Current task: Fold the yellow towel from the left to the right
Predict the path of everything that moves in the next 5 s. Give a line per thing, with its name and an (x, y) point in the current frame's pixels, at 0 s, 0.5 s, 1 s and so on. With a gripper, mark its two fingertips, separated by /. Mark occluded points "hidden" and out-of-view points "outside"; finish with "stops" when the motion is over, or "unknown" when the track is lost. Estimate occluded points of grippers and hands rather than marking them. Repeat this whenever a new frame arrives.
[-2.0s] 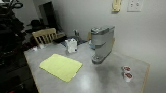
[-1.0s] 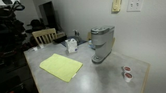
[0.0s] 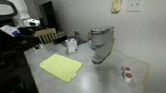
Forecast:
gripper: (37, 48)/(31, 45) (41, 50)/(35, 47) (42, 51)/(36, 47) (45, 52)/(39, 49) (51, 54)/(44, 51) (52, 55)/(46, 52) (53, 57)/(48, 54) (53, 57)/(48, 54) (53, 57)/(48, 55) (52, 58)/(47, 55) (51, 60)/(46, 58)

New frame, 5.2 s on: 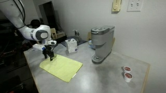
gripper: (51, 60)/(46, 58) (52, 60)/(47, 58) (51, 59)/(49, 58) (51, 58)/(50, 58) (51, 58)/(51, 58) (51, 58)/(51, 58) (51, 56)/(50, 56) (52, 56)/(51, 56) (53, 57)/(52, 57) (53, 57)/(53, 57) (55, 57)/(54, 57)

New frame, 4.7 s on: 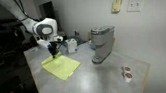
yellow towel: (60, 66) (61, 65) (61, 65) (61, 66) (61, 66) (61, 66) (61, 67) (61, 68) (62, 69) stops
gripper: (54, 57)/(54, 57) (55, 57)/(55, 57) (55, 58)/(55, 57) (55, 59)/(55, 58) (56, 60)/(56, 60) (57, 60)/(57, 60) (56, 60)/(56, 60) (56, 61)/(55, 61) (55, 61)/(54, 61) (54, 62)/(54, 62) (57, 63)/(56, 62)

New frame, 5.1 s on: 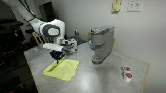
gripper: (57, 63)/(57, 62) (59, 62)/(58, 62) (59, 61)/(59, 61) (61, 60)/(61, 60) (62, 58)/(62, 58) (62, 59)/(61, 59) (63, 62)/(62, 62) (62, 65)/(61, 65) (54, 71)/(45, 71) (39, 76)/(22, 77) (28, 65)/(12, 64)

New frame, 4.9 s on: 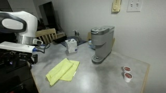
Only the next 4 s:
gripper: (31, 69)/(15, 68) (37, 58)/(23, 56) stops

